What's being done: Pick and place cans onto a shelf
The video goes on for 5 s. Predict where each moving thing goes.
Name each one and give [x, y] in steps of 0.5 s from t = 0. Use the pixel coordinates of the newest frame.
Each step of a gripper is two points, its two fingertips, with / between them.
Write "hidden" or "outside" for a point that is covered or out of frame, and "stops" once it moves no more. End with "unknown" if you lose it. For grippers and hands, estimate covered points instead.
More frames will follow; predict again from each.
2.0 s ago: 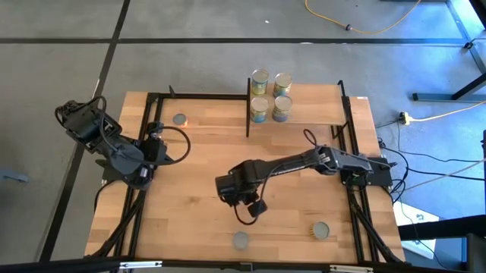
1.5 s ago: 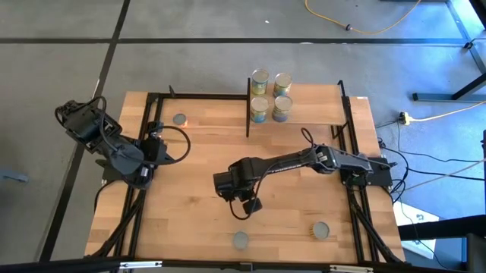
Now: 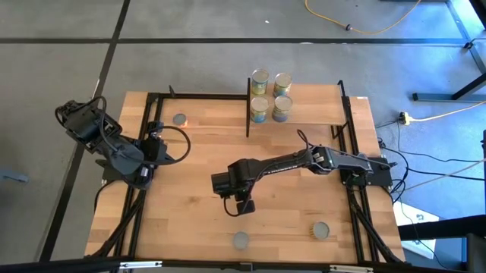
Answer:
red can: hidden hidden hidden hidden hidden hidden hidden hidden [308, 80] [308, 90] [308, 101]
robot's left gripper: [174, 161]/[174, 161] [174, 161]/[174, 161] [174, 162]/[174, 162] [174, 162]/[174, 162] [174, 161]/[174, 161] [174, 162]/[174, 162] [174, 162]/[174, 162] [174, 162]/[174, 162] [176, 156]/[176, 156] [179, 150]/[179, 150] [179, 148]/[179, 148]
robot's right gripper: [241, 196]/[240, 192] [242, 195]/[241, 191] [239, 193]/[239, 188] [240, 194]/[241, 190] [241, 189]/[241, 188] [246, 181]/[246, 181] [258, 161]/[258, 161] [281, 117]/[281, 117] [309, 86]/[309, 86] [306, 101]/[306, 101] [304, 113]/[304, 113]

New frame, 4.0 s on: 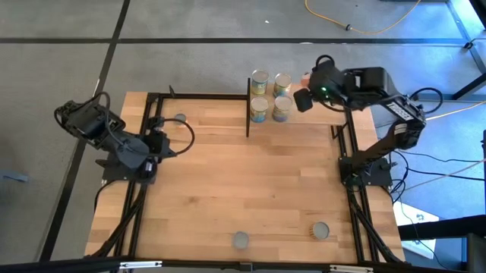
red can: [308, 80] [308, 90] [308, 101] [308, 111] hidden hidden hidden hidden hidden hidden hidden
robot's left gripper: [176, 156]/[176, 156] [179, 150]/[179, 150] stops
robot's right gripper: [309, 86]/[309, 86] [306, 101]/[306, 101] [304, 113]/[304, 113] [301, 112]/[303, 110] [300, 111]/[302, 110] [298, 100]/[300, 98] [306, 123]/[306, 123] [307, 119]/[307, 119] [303, 107]/[303, 107] [306, 121]/[306, 121] [306, 111]/[306, 111]

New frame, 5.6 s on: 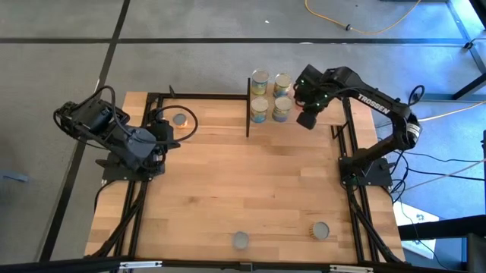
robot's left gripper: [180, 146]/[180, 146] [180, 146]/[180, 146] [180, 145]/[180, 145] [180, 145]/[180, 145] [180, 147]/[180, 147] [182, 161]/[182, 161] [190, 177]/[190, 177] [189, 181]/[189, 181] [189, 180]/[189, 180] [191, 178]/[191, 178] [194, 171]/[194, 171]
robot's right gripper: [305, 113]/[305, 113] [308, 111]/[308, 111] [303, 104]/[303, 104] [306, 101]/[307, 101] [302, 125]/[302, 125] [316, 179]/[316, 179] [325, 195]/[325, 192] [321, 215]/[320, 209] [321, 212]/[321, 206] [321, 226]/[320, 221] [319, 227]/[319, 222]

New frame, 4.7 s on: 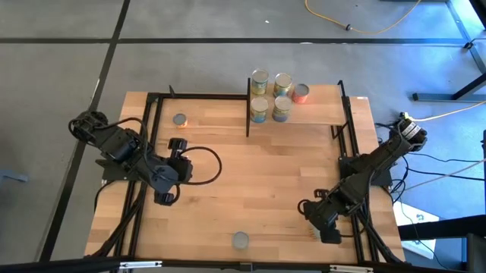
orange striped can: [319, 231] [319, 231] [319, 231] [316, 230] [314, 224] [309, 199] [305, 173] [303, 135] hidden [301, 111] [300, 112]
robot's left gripper: [191, 176]/[191, 176] [195, 169]/[195, 169] [195, 169]/[195, 169] [195, 169]/[195, 169] [195, 169]/[195, 169] [195, 169]/[195, 169] [195, 169]/[195, 169] [195, 169]/[195, 169] [195, 169]/[195, 169] [197, 163]/[197, 163] [198, 161]/[198, 161]
robot's right gripper: [319, 227]/[318, 222] [320, 226]/[319, 221] [319, 227]/[318, 222] [316, 224]/[316, 220] [314, 222]/[314, 221] [301, 214]/[301, 213] [313, 173]/[313, 173] [313, 128]/[313, 128] [311, 107]/[312, 107] [307, 108]/[307, 108] [305, 106]/[307, 104]

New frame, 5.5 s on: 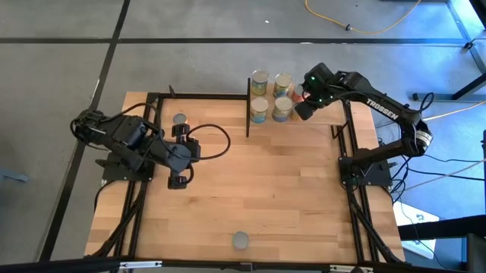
robot's left gripper: [198, 161]/[198, 161] [194, 159]/[194, 159] [192, 163]/[192, 163] [195, 189]/[195, 190] [219, 209]/[218, 211] [232, 224]/[231, 226] [237, 233]/[237, 235] stops
robot's right gripper: [305, 106]/[307, 104] [309, 103]/[310, 102] [310, 97]/[310, 97] [306, 102]/[307, 101] [302, 114]/[302, 114] [302, 136]/[301, 136] [298, 139]/[298, 138] stops

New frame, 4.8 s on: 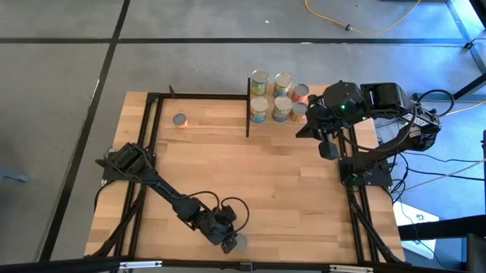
short silver can: [239, 242] [238, 241] [243, 237] [251, 208] [267, 172] [277, 170] [269, 179] stops
robot's left gripper: [236, 234]/[237, 235] [235, 233]/[235, 234] [238, 231]/[238, 231] [251, 198]/[251, 198] [266, 164]/[266, 164] [276, 162]/[276, 162] [270, 173]/[270, 173] [270, 171]/[270, 173] [268, 172]/[268, 173] [257, 160]/[257, 160] [234, 153]/[234, 153]
robot's right gripper: [296, 137]/[296, 137] [296, 137]/[296, 137] [297, 137]/[296, 137] [307, 142]/[307, 142] [307, 135]/[307, 135] [303, 130]/[303, 129] [300, 131]/[300, 130] [299, 131]/[299, 130] [299, 132]/[299, 131] [304, 148]/[303, 148] [292, 180]/[292, 179]

